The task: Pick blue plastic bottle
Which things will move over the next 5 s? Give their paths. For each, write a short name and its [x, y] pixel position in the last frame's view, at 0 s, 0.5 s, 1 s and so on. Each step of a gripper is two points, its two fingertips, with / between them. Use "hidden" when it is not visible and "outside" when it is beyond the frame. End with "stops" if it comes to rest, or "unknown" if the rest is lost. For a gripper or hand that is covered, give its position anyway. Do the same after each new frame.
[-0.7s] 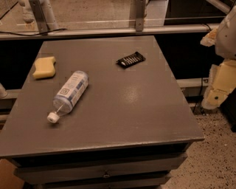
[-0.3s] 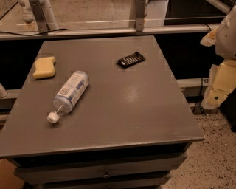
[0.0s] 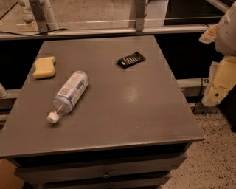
robot gripper: [200, 40]/[207, 104] [161, 34]/[186, 93] [137, 34]/[171, 93] [121, 37]/[160, 97] [104, 41]/[148, 102] [62, 62]/[118, 110] [39, 72]/[100, 108] [27, 77]/[89, 105] [27, 77]/[86, 102] [41, 83]/[82, 102] [55, 90]/[77, 102]

